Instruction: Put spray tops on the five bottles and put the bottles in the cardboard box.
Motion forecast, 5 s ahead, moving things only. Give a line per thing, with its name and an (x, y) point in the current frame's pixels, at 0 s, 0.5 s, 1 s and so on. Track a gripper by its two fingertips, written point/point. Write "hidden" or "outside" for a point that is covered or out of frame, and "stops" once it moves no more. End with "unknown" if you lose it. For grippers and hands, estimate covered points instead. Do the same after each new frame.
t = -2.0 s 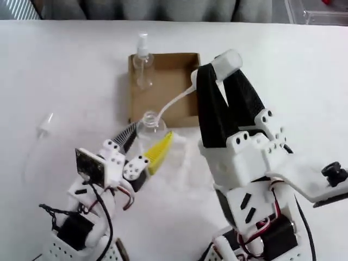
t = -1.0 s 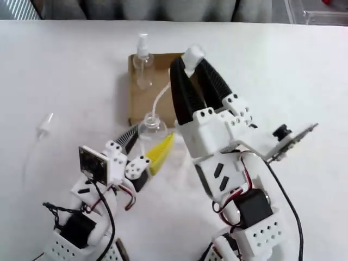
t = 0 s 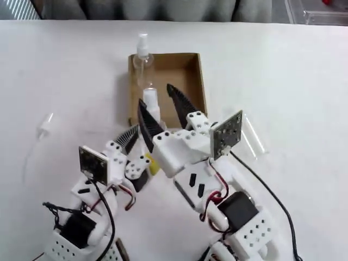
clear plastic bottle: (152, 139) (151, 139) (151, 139) (151, 139) (151, 139) (138, 125) (138, 110) (129, 115) (128, 113) (132, 96) (142, 90)
white spray top: (152, 109) (151, 109) (151, 109) (151, 109) (151, 109) (130, 92) (116, 71) (95, 93) (92, 92) (112, 72) (134, 63)
left gripper: (139, 125)/(173, 134) (139, 124)/(172, 135) (139, 124)/(172, 135) (139, 124)/(172, 135) (139, 124)/(171, 135) (119, 112)/(158, 114) (123, 91)/(147, 89) (109, 101)/(138, 98) (107, 99)/(136, 96) (115, 79)/(144, 79) (128, 67)/(158, 75)
right gripper: (140, 99)/(167, 84) (152, 71)/(161, 66) (149, 66)/(154, 64) (156, 77)/(161, 76) (166, 90)/(172, 89) (175, 126)/(181, 125) (137, 157)/(142, 153) (135, 146)/(138, 142) (152, 145)/(157, 142) (207, 142)/(212, 141) (228, 145)/(233, 145)

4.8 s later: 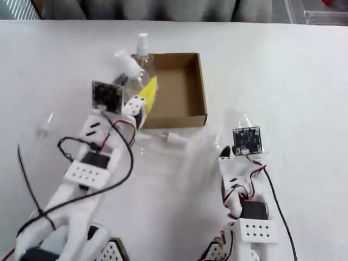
clear plastic bottle: (140, 92) (145, 87) (142, 86) (142, 88) (142, 88) (142, 88) (142, 89) (142, 90) stops
white spray top: (130, 66) (141, 59) (135, 58) (136, 60) (136, 61) (137, 61) (137, 61) (138, 65) stops
left gripper: (126, 73)/(156, 76) (131, 57)/(162, 73) (131, 63)/(156, 72) (131, 65)/(155, 74) (131, 65)/(156, 75) (131, 65)/(157, 75) (130, 64)/(158, 75) (129, 65)/(168, 82) (125, 70)/(170, 85) (114, 89)/(165, 107) (102, 121)/(156, 144)

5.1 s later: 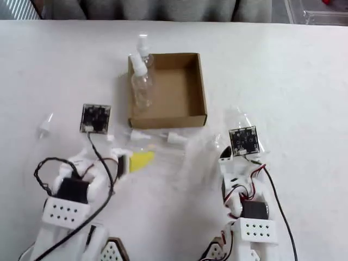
clear plastic bottle: (156, 159) (156, 159) (156, 159) (155, 159) (153, 160) (152, 160) (150, 160) (148, 160) (146, 161) (138, 165) (123, 174)
left gripper: (99, 130)/(154, 155) (92, 153)/(133, 160) (96, 158)/(113, 165) (92, 155)/(109, 161) (88, 153)/(105, 158) (91, 151)/(113, 155) (103, 148)/(141, 151) (116, 145)/(168, 148) (119, 146)/(171, 145) (114, 149)/(162, 144) (110, 158)/(144, 161)
right gripper: (228, 146)/(234, 145) (231, 147)/(236, 146) (227, 145)/(233, 144) (210, 149)/(218, 147) (194, 154)/(203, 150) (184, 158)/(193, 154) (183, 162)/(193, 157) (182, 165)/(192, 161) stops

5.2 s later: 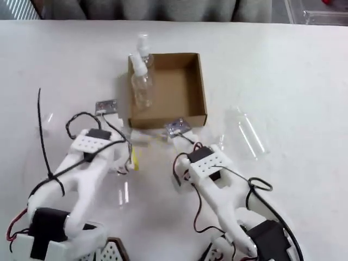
clear plastic bottle: (117, 177) (113, 182) (117, 182) (114, 180) (111, 178) (94, 166) (67, 156) stops
left gripper: (109, 162)/(136, 169) (101, 163)/(140, 171) (96, 159)/(139, 166) (100, 161)/(136, 167) (105, 163)/(133, 168) (79, 155)/(107, 153) (46, 151)/(73, 140) stops
right gripper: (182, 166)/(192, 162) (182, 166)/(192, 162) (182, 166)/(192, 162) (183, 166)/(193, 161) (184, 165)/(194, 161) (184, 164)/(194, 160) (182, 155)/(194, 150) (185, 142)/(200, 136) (183, 144)/(197, 137) (180, 146)/(194, 138) (177, 147)/(189, 139)

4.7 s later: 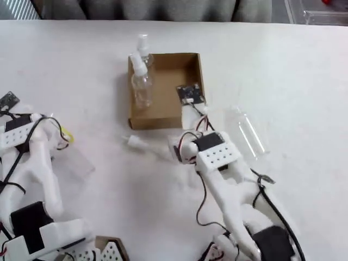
right gripper: (179, 147)/(192, 139) (175, 147)/(186, 140) (171, 147)/(179, 141) (223, 161)/(230, 159) (274, 175)/(281, 177) (301, 183)/(307, 187) (319, 185)/(325, 190) (322, 189)/(328, 194) (317, 184)/(323, 189) (315, 169)/(321, 174) (314, 169)/(320, 173)

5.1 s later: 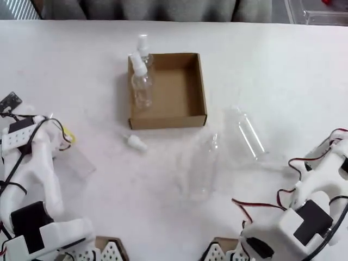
clear plastic bottle: (68, 156) (68, 157) (69, 158) (79, 149) (140, 128) (171, 139) (179, 147) (181, 153) (183, 158) (183, 162) (181, 165)
white spray top: hidden hidden hidden hidden hidden hidden hidden hidden (260, 79) (257, 88) (253, 102)
left gripper: (48, 153)/(75, 142) (48, 153)/(75, 142) (48, 153)/(75, 143) (61, 139)/(88, 134) (128, 113)/(161, 116) (164, 121)/(193, 136) (177, 127)/(200, 148) (180, 133)/(202, 153) (182, 139)/(203, 159) (183, 144)/(202, 163) (182, 148)/(199, 167)
right gripper: (313, 169)/(319, 173) (303, 160)/(310, 164) (307, 146)/(314, 150) (330, 140)/(336, 144) outside outside (337, 119)/(346, 121) (307, 100)/(318, 103) (269, 77)/(284, 79) (252, 77)/(268, 79) (247, 93)/(264, 94)

